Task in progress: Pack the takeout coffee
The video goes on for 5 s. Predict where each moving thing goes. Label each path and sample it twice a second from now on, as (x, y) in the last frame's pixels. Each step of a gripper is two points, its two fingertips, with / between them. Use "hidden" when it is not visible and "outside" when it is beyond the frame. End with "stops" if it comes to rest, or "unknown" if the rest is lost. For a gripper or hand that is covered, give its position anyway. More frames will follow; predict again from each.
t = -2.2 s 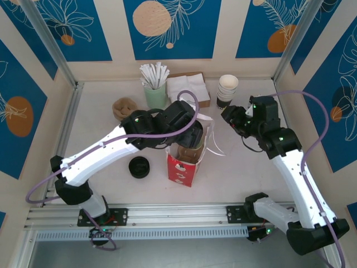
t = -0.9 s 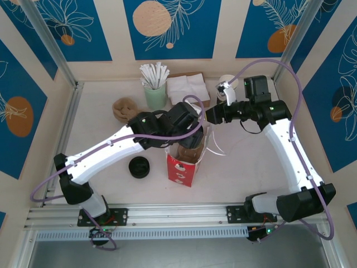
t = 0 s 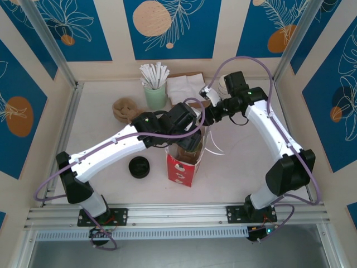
red paper bag: (187, 149) (186, 146) (184, 143) (182, 143) (181, 143) (181, 143) (181, 143) (180, 143) (181, 144) (179, 145) (172, 149)
green coffee cup with black lid: (192, 140) (194, 138) (190, 139) (189, 140) (189, 141) (188, 141) (188, 142) (186, 143) (184, 144) (182, 144) (178, 146)
brown pulp cup carrier: (189, 151) (189, 149) (185, 149) (183, 150) (182, 151) (182, 151) (181, 151) (179, 150) (177, 150) (175, 150) (170, 154)
robot's left gripper: (181, 130)/(195, 138) (184, 128)/(198, 137) (181, 128)/(194, 138) (179, 128)/(192, 137) (179, 130)/(191, 139) (180, 131)/(192, 141) (180, 130)/(192, 140) (176, 132)/(189, 141) (176, 134)/(188, 144) (176, 134)/(187, 145) (167, 136)/(180, 147)
robot's right gripper: (197, 120)/(202, 114) (195, 113)/(196, 112) (188, 112)/(188, 112) (186, 114)/(187, 114) (189, 112)/(189, 112) (189, 112)/(189, 112) (188, 113)/(188, 113) (188, 113)/(188, 113) (193, 118)/(193, 118) (191, 120)/(191, 120) (182, 123)/(182, 123)

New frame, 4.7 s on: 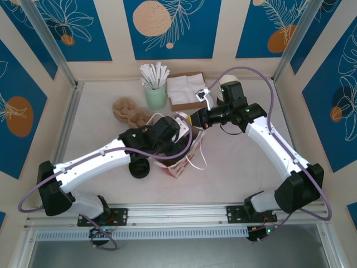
red paper bag: (177, 146) (168, 152) (168, 148) (168, 147) (168, 145) (168, 143) (168, 142) (172, 140) (171, 139) stops
green coffee cup with black lid: (181, 144) (176, 147) (170, 148) (172, 146) (174, 145) (174, 143) (174, 142) hidden hidden hidden hidden
brown pulp cup carrier: (174, 151) (167, 156) (167, 153) (167, 153) (167, 152) (166, 151) (166, 149) stops
stack of black lids: (139, 167) (138, 167) (134, 163) (134, 163) (134, 163) (132, 162) stops
robot's left gripper: (172, 136)/(184, 147) (164, 136)/(177, 147) (158, 139)/(171, 148) (163, 136)/(177, 145) (164, 135)/(178, 143) (163, 133)/(176, 142) (162, 131)/(175, 139) (164, 130)/(177, 137) stops
robot's right gripper: (187, 121)/(187, 120) (179, 125)/(179, 124) (178, 123)/(178, 123) (176, 120)/(176, 120) (177, 118)/(178, 118) (178, 117)/(178, 117) (178, 115)/(178, 115) (179, 114)/(179, 114) (178, 112)/(178, 112) stops

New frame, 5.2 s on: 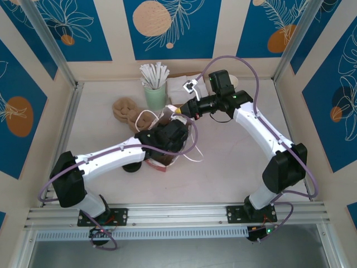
red paper bag: (167, 138) (167, 139) (166, 140) (166, 137) (169, 134) (170, 133) (172, 132) (172, 132) (173, 132) (175, 130) (177, 129)
green coffee cup with black lid: hidden hidden hidden hidden (173, 133) (175, 130) (176, 130) (176, 130) (177, 129) (180, 128) (183, 126)
robot's left gripper: (164, 129)/(178, 137) (164, 130)/(177, 138) (164, 132)/(177, 138) (164, 128)/(178, 134) (168, 124)/(181, 129) (170, 121)/(183, 125) (172, 119)/(184, 124) (173, 119)/(185, 123) (173, 119)/(187, 124) (174, 117)/(190, 122) (174, 118)/(191, 124)
robot's right gripper: (176, 113)/(176, 113) (175, 114)/(175, 114) (174, 113)/(176, 112) (181, 94)/(185, 93) (188, 96)/(192, 94) (192, 98)/(196, 96) (193, 98)/(198, 97) (195, 98)/(199, 98) (194, 98)/(198, 98) stops

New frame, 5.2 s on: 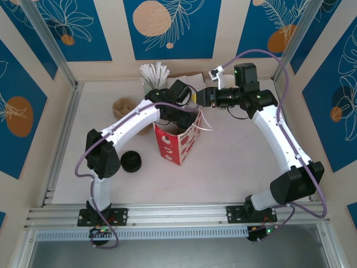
red paper bag: (177, 129) (178, 129) (178, 129) (178, 128) (178, 128) (178, 128) (180, 130) (183, 133) (184, 135) (182, 137) (180, 138)
green coffee cup with black lid: (184, 126) (185, 126) (185, 126) (185, 126) (185, 126) (185, 126) (184, 127) (181, 128) (178, 128) (177, 131) (179, 134)
brown pulp cup carrier: hidden (180, 136) (180, 136) (180, 136) (180, 136) (180, 136) (181, 138) (182, 141) (180, 143) stops
robot's left gripper: (173, 117)/(191, 123) (173, 118)/(191, 124) (171, 114)/(190, 120) (167, 112)/(186, 118) (157, 94)/(179, 98) (142, 87)/(166, 92) (139, 90)/(163, 95) (139, 92)/(163, 97) (137, 92)/(161, 97) (130, 88)/(154, 88) (135, 83)/(157, 83)
robot's right gripper: (193, 98)/(199, 97) (199, 98)/(207, 101) (195, 100)/(203, 103) (193, 97)/(201, 99) (203, 104)/(213, 108) (200, 111)/(212, 114) (200, 112)/(203, 112) (199, 113)/(199, 113) (199, 115)/(199, 115) (196, 116)/(197, 116) (195, 111)/(201, 112)

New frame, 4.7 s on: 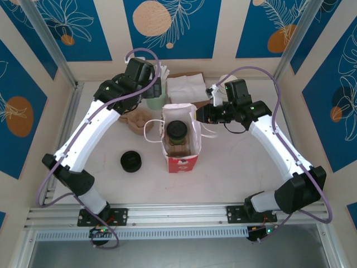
white paper-wrapped straw: hidden hidden hidden hidden hidden hidden hidden hidden (157, 80) (168, 91) (178, 102)
robot's left gripper: (130, 85)/(154, 84) (136, 81)/(159, 81) (138, 70)/(159, 70) (148, 72)/(163, 72) (154, 72)/(165, 74) (156, 77)/(164, 78) (158, 78)/(162, 78) (160, 76)/(160, 76) (152, 58)/(152, 58) (157, 59)/(157, 59) (166, 91)/(166, 91)
robot's right gripper: (195, 116)/(197, 116) (196, 107)/(202, 107) (207, 93)/(214, 94) (208, 94)/(214, 95) (211, 98)/(217, 99) stops

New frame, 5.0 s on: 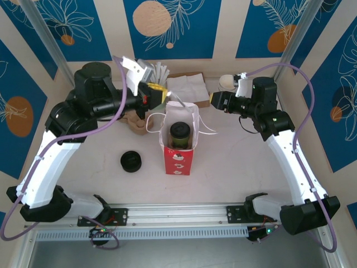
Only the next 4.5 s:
white paper-wrapped straw: (178, 102) (177, 118) (176, 135) hidden hidden hidden hidden hidden hidden hidden
robot's left gripper: (167, 91)/(167, 91) (168, 126)/(168, 126) (171, 134)/(171, 134) (163, 130)/(170, 136) (156, 120)/(168, 124) (151, 118)/(164, 121) (138, 118)/(153, 120) (133, 121)/(147, 124) (131, 122)/(146, 125) (130, 122)/(145, 124)
robot's right gripper: (211, 96)/(217, 97) (209, 96)/(216, 97) (206, 82)/(213, 83) (193, 78)/(201, 78) (186, 77)/(195, 76) (180, 81)/(189, 79) (179, 88)/(189, 85) (181, 91)/(192, 88) (182, 93)/(194, 89) (184, 92)/(192, 90)

